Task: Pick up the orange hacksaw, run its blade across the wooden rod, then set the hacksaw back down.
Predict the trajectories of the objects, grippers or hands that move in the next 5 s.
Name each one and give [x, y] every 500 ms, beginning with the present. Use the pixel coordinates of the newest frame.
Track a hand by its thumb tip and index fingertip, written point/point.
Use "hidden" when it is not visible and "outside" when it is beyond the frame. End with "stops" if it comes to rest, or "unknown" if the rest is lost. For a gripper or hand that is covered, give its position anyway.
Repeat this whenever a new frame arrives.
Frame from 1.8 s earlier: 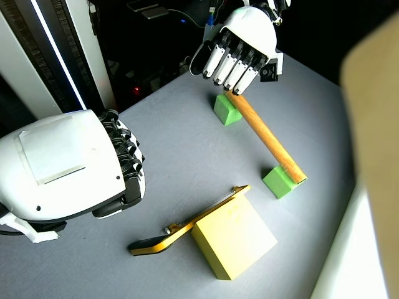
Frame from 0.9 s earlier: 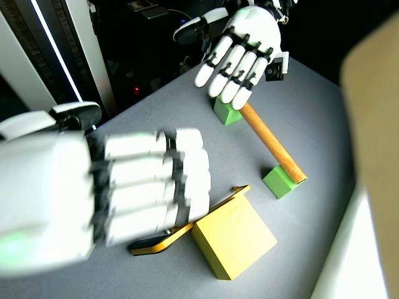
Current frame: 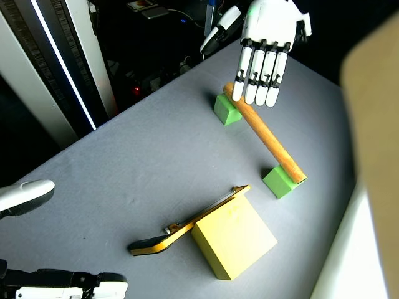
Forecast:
left robot hand: [53, 185]/[126, 285] [60, 206]/[121, 290] [75, 228]/[130, 297] [109, 233]/[161, 295] [132, 229]/[184, 286] [139, 226]/[194, 276] [145, 221]/[202, 269] [154, 219]/[209, 265] [162, 217]/[217, 262] [165, 221]/[208, 253] [166, 226]/[196, 243]
right robot hand: [202, 52]/[236, 100] [196, 44]/[233, 90] [193, 40]/[228, 86] [193, 43]/[223, 88] [194, 50]/[224, 94] [195, 58]/[227, 100] [193, 64]/[226, 107] [195, 66]/[229, 108] [198, 68]/[231, 108] stops

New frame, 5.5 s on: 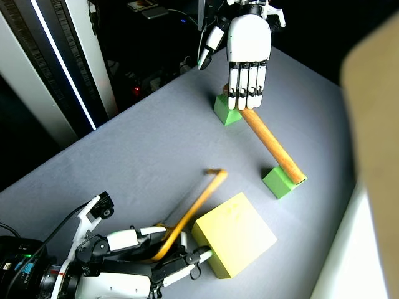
orange hacksaw with black handle: [177, 221] [174, 207] [171, 193] [180, 185] [203, 177] [220, 168] [231, 160] [242, 154] [253, 148] [254, 148] [255, 141]
left robot hand: [166, 231]/[183, 234] [161, 215]/[176, 215] [156, 199]/[169, 196] [162, 190]/[173, 188] [185, 181]/[196, 179] [206, 170]/[218, 168] [221, 160]/[232, 158] [232, 154]/[243, 152] [243, 148]/[254, 147] [243, 148]/[255, 147] [241, 143]/[252, 141]

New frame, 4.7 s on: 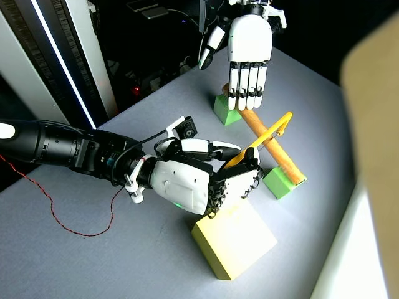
orange hacksaw with black handle: [252, 149] [257, 135] [254, 136] [250, 138] [249, 139] [240, 142] [210, 158] [179, 171] [164, 176] [176, 183] [189, 187]
left robot hand: [241, 150]/[252, 148] [241, 138]/[252, 136] [238, 140]/[249, 138] [235, 142]/[246, 140] [233, 141]/[245, 138] [224, 142]/[237, 139] [192, 156]/[204, 154] [160, 168]/[169, 169] [142, 170]/[150, 172] [134, 161]/[149, 189] [136, 138]/[163, 198]

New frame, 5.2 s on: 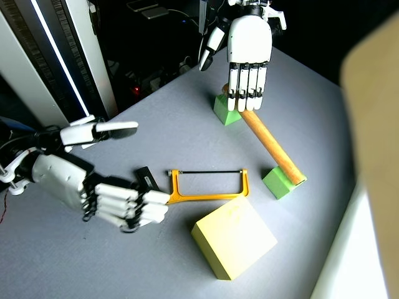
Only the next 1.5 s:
left robot hand: [137, 126]/[168, 197] [144, 115]/[170, 151] [151, 105]/[172, 105] [136, 93]/[134, 94]
right robot hand: [201, 70]/[231, 110] [200, 66]/[213, 92] [198, 63]/[195, 73] [207, 56]/[197, 59]

